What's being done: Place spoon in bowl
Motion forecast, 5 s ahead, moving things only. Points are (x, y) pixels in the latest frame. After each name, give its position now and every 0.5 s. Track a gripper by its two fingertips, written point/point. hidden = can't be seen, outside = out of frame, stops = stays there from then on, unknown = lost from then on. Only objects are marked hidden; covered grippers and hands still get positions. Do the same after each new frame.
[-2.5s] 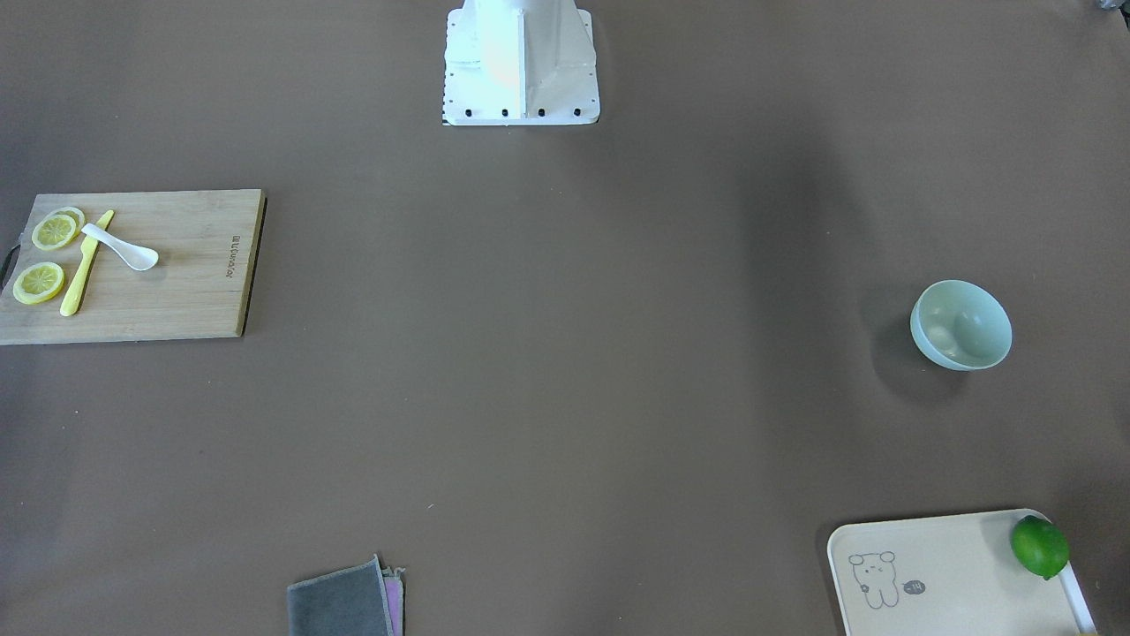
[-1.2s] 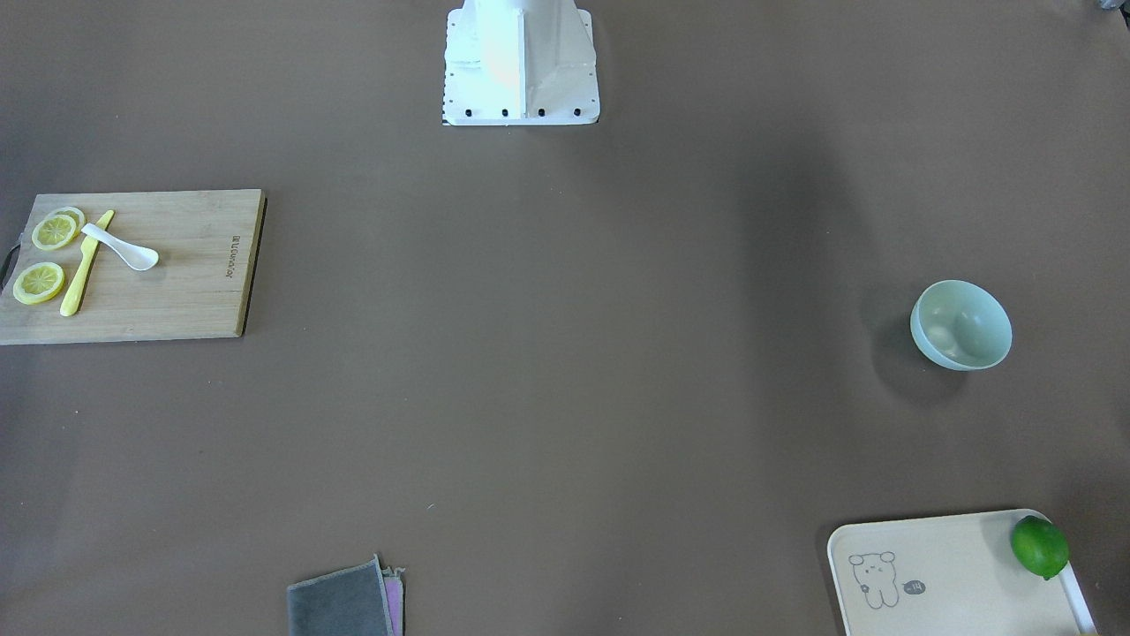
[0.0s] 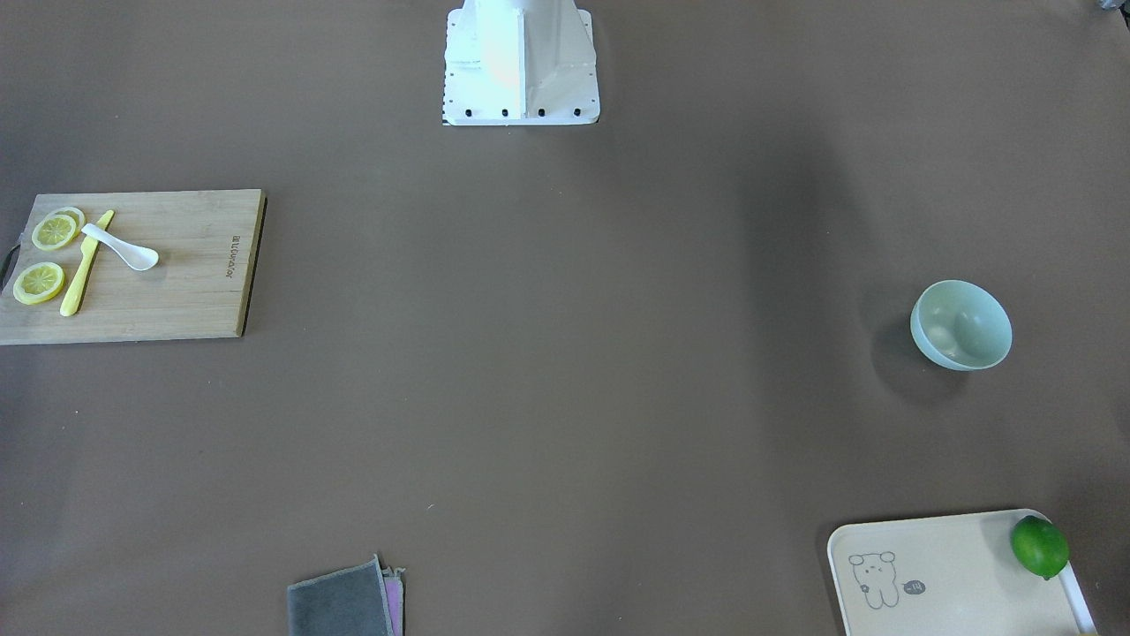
pale green bowl: (960, 325) (960, 325) (960, 325) (960, 325) (960, 325) (960, 325) (956, 319) (947, 308) (936, 297) (802, 317) (667, 332)
robot's left gripper: outside outside outside outside (1125, 324)/(1058, 309) (1079, 348)/(1018, 334) (1039, 345)/(982, 329) (1010, 338)/(977, 328) (972, 317)/(969, 316) (919, 338)/(917, 337) (716, 343)/(713, 342)

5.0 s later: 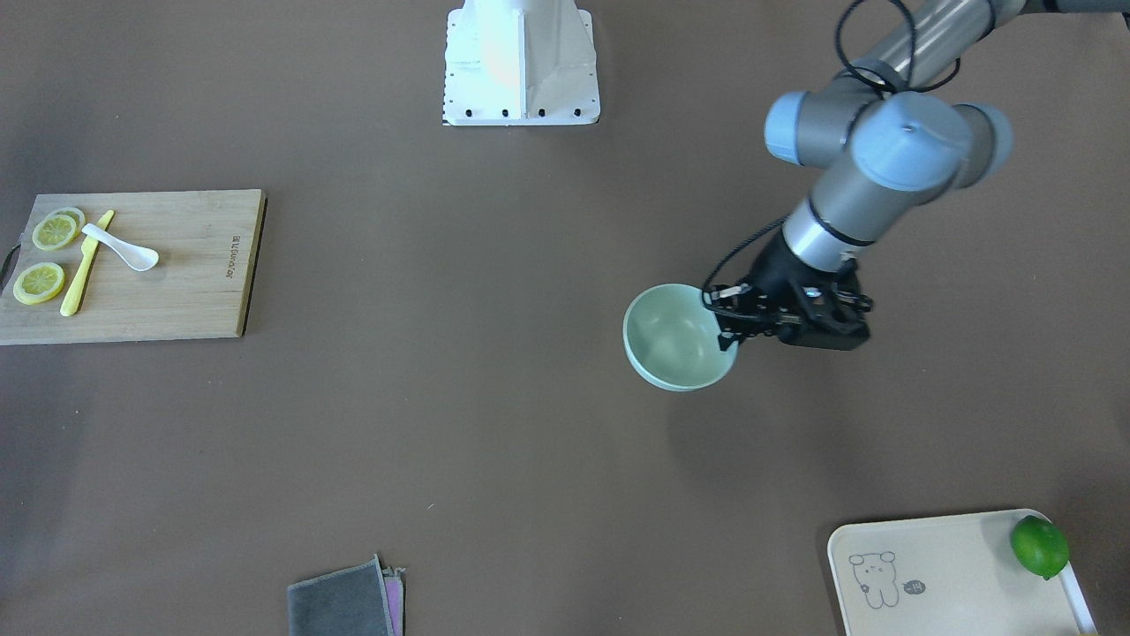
pale green bowl: (680, 336) (582, 308) (551, 293) stops
robot's left gripper: (732, 346)/(729, 345) (617, 306)/(615, 305) (596, 298)/(592, 298) (604, 299)/(567, 296) (650, 302)/(586, 295) (673, 304)/(607, 296) (683, 301)/(617, 295) stops
robot's right gripper: outside outside outside outside outside (92, 232)/(20, 263) (110, 224)/(50, 261) (132, 222)/(82, 261) (143, 224)/(96, 262) (139, 235)/(109, 259) (132, 244)/(121, 253)

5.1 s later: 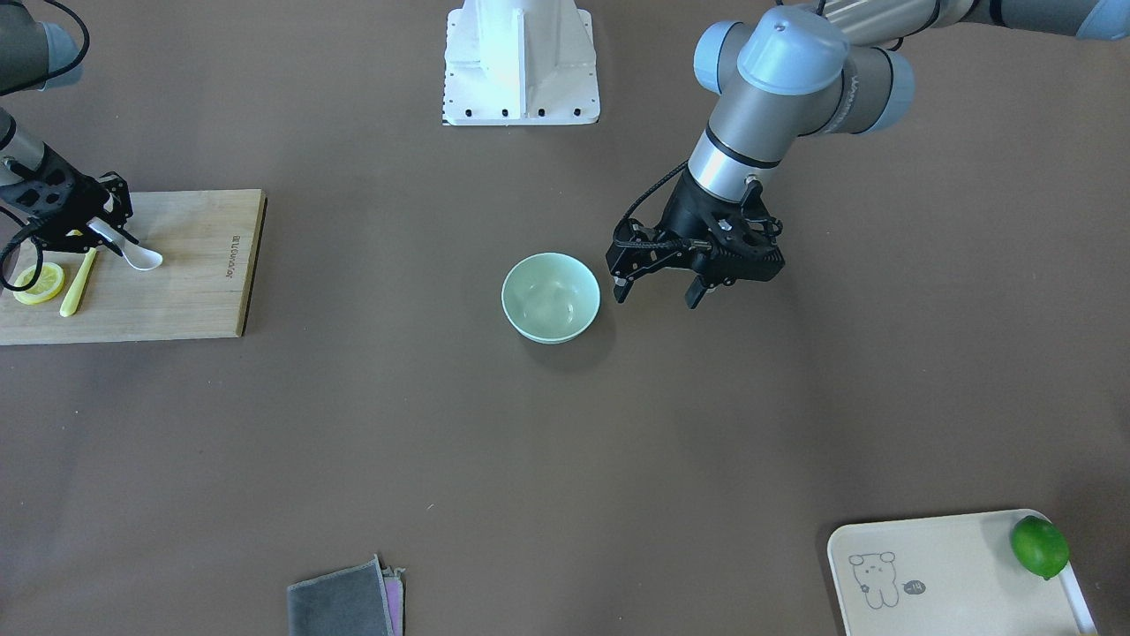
white soup spoon: (129, 247) (191, 268) (253, 289) (346, 288) (468, 269) (508, 280) (536, 295) (550, 302) (543, 298) stops
robot's left gripper: (686, 304)/(620, 298) (692, 303)/(626, 296) (757, 303)/(689, 290) (885, 323)/(814, 304) (977, 338)/(904, 316) (1001, 345)/(927, 326) (1023, 355)/(949, 338) (1027, 363)/(953, 347) (1026, 372)/(952, 357) stops
robot's right gripper: (134, 244)/(123, 252) (157, 242)/(145, 251) (232, 279)/(219, 288) (376, 271)/(362, 278) (474, 250)/(460, 256) (535, 271)/(521, 275) (556, 293)/(542, 297) (550, 297)/(537, 301) (546, 291)/(533, 295) (553, 281)/(524, 288) (482, 294)/(409, 307)

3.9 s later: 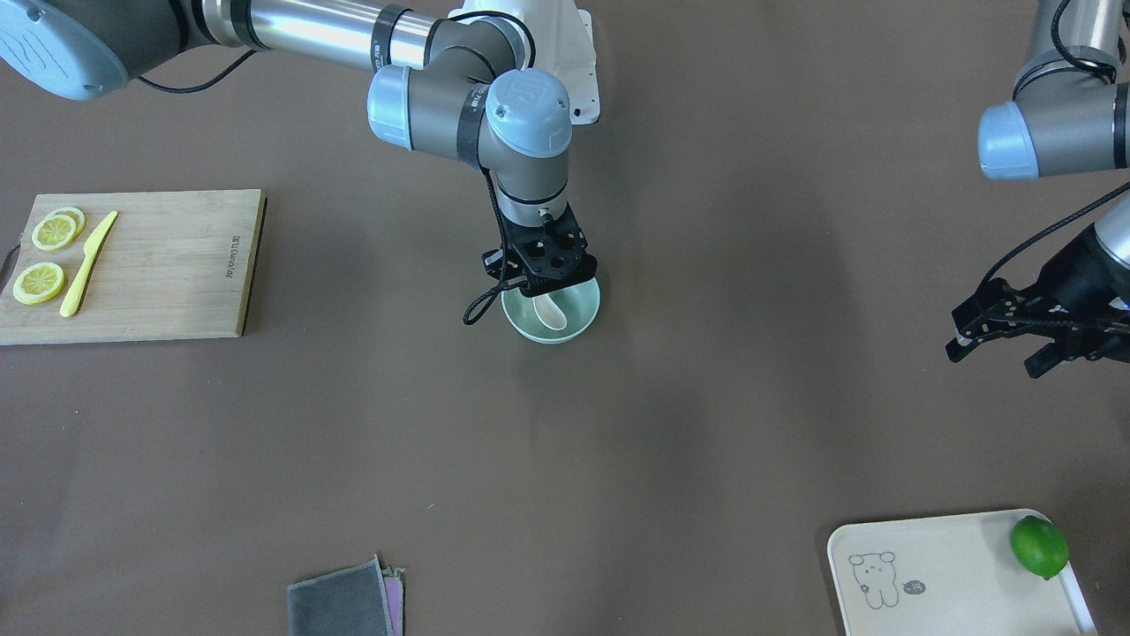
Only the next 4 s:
robot's left gripper: (1026, 371)/(952, 355) (1026, 373)/(952, 358) (1025, 374)/(950, 357) (1026, 373)/(950, 353) (1057, 386)/(976, 371) (1121, 353)/(1039, 341) outside outside outside
robot's right gripper: (545, 293)/(532, 297) (550, 286)/(529, 291) (534, 280)/(471, 294) (282, 345)/(193, 353) (78, 361)/outside outside outside outside outside

